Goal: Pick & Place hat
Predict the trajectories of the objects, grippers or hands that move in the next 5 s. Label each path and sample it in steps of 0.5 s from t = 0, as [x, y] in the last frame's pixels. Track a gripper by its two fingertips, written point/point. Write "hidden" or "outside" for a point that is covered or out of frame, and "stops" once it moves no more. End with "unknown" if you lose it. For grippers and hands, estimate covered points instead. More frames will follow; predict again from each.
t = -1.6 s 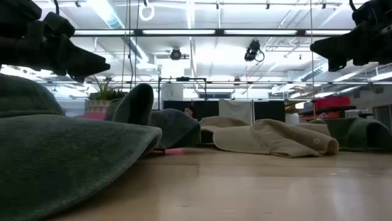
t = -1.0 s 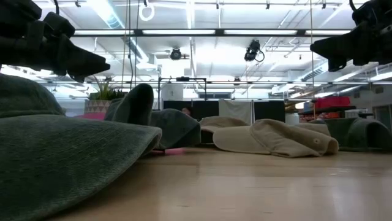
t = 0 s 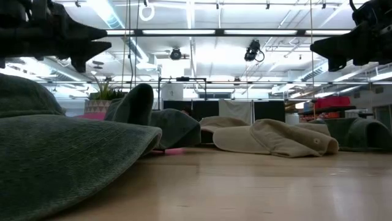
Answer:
dark green cap: [152, 123] [152, 123] [152, 123] [152, 123] [149, 123] [146, 43] [151, 76] [151, 107] [146, 117] hidden hidden
robot's left gripper: [111, 44]/[107, 34] [123, 41]/[121, 31] [147, 78]/[145, 74] [169, 105]/[163, 103] [163, 133]/[160, 134] [174, 43]/[174, 42] [154, 77]/[155, 77] [143, 106]/[144, 106] [119, 116]/[122, 116] [118, 115]/[124, 116] [141, 70]/[145, 70]
robot's right gripper: [313, 46]/[310, 48] [315, 43]/[311, 45] [310, 47]/[308, 49] [310, 47]/[307, 51] [313, 44]/[305, 54] [311, 47]/[306, 55] [310, 52]/[305, 59] [309, 57]/[304, 64] [309, 57]/[304, 64] [309, 56]/[304, 64] [310, 24]/[304, 33]

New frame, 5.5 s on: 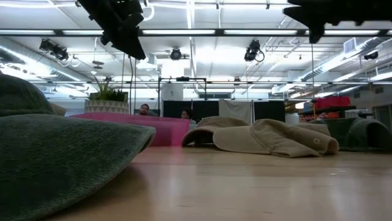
tan cap: [276, 139] [276, 139] [276, 139] [277, 139] [275, 139] [242, 113] [207, 106] [198, 104] [191, 92] [183, 86] [184, 88]
robot's left gripper: [141, 58]/[144, 58] [141, 58]/[144, 58] [141, 59]/[144, 58] [141, 59]/[144, 58] [141, 59]/[144, 58] [153, 52]/[154, 49] [159, 69]/[161, 64] [150, 80]/[152, 75] [136, 36]/[136, 31] [139, 66]/[138, 61] [141, 64]/[141, 53]
robot's right gripper: [283, 3]/[279, 13] [255, 83]/[256, 87] [268, 119]/[266, 117] [277, 129]/[273, 126] [276, 128]/[275, 128] [236, 76]/[236, 76] [203, 91]/[203, 91] [201, 72]/[201, 72] [197, 63]/[197, 63] [190, 61]/[190, 60] [190, 62]/[190, 62]

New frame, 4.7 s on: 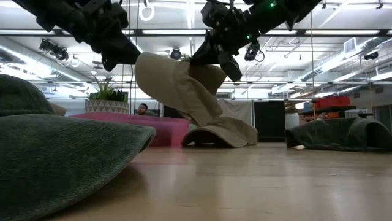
tan cap: [182, 85] [186, 90] [286, 17] [337, 33] [375, 72] [386, 84] [380, 83] [376, 68] [375, 62] [375, 70] [378, 78]
robot's right gripper: [190, 61]/[190, 61] [195, 64]/[195, 64] [264, 4]/[264, 5] outside outside outside outside outside outside outside [344, 100]/[330, 99]

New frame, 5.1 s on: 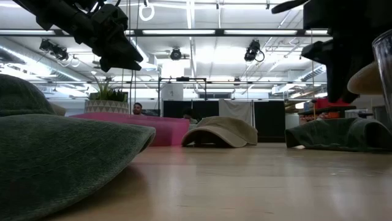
tan cap: [379, 80] [386, 69] hidden hidden hidden hidden hidden hidden hidden hidden hidden
tan cap: [40, 122] [40, 122] [40, 122] [40, 122] [40, 122] [40, 122] [40, 122] hidden hidden [83, 95] [107, 58]
washed green cap: [43, 144] [43, 144] [43, 144] [43, 144] [43, 144] [43, 144] [43, 144] [43, 144] [43, 144] [80, 143] [119, 145]
robot's left gripper: [141, 68]/[142, 60] [141, 68]/[142, 61] [141, 68]/[142, 61] [141, 68]/[142, 60] [142, 63]/[142, 55] [132, 40]/[126, 27] [44, 66]/[23, 46] [16, 104]/outside outside [79, 68]/[79, 68] [130, 33]/[130, 33]
robot's right gripper: [342, 103]/[330, 103] [386, 73]/[384, 74] outside [366, 32]/[365, 32] [255, 14]/[253, 16] [226, 45]/[226, 53] [223, 50]/[223, 57] [222, 48]/[221, 55] [210, 38]/[211, 47] [161, 10]/[163, 25] [154, 9]/[157, 26]

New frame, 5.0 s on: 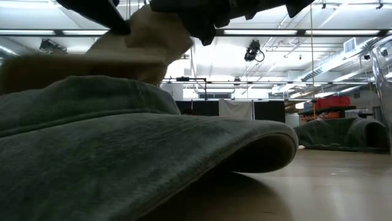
tan cap: [107, 58] [115, 56] [145, 59] [187, 43] [262, 10] hidden hidden hidden hidden hidden hidden
robot's left gripper: [130, 33]/[130, 33] [149, 13]/[149, 12] [152, 22]/[151, 20] [153, 27]/[151, 22] [146, 35]/[145, 31] [146, 36]/[144, 32] [146, 36]/[144, 32] [146, 36]/[144, 32] [146, 36]/[144, 32] [146, 36]/[144, 32] [150, 40]/[149, 37]
robot's right gripper: [154, 9]/[157, 26] [157, 34]/[162, 44] [160, 37]/[160, 38] [198, 14]/[198, 14] outside outside outside outside outside outside outside

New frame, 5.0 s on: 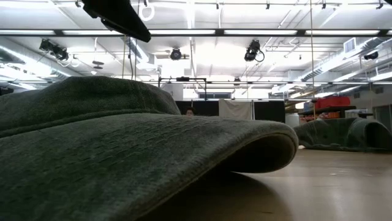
tan cap: hidden hidden hidden [377, 29] [341, 69] [321, 105] [319, 106] [314, 110] [309, 114] [343, 61] [380, 1]
robot's left gripper: [150, 40]/[149, 37] [150, 42]/[150, 39] [150, 42]/[150, 39] [150, 42]/[150, 38] [150, 42]/[150, 38] [158, 44]/[159, 42] [159, 52]/[160, 50] [157, 55]/[158, 52] stops
robot's right gripper: outside outside outside outside [274, 21]/[272, 28] [235, 56]/[234, 62] [287, 37]/[272, 56] [342, 58]/[318, 74] [348, 98]/[330, 102] [338, 46]/[337, 47] outside

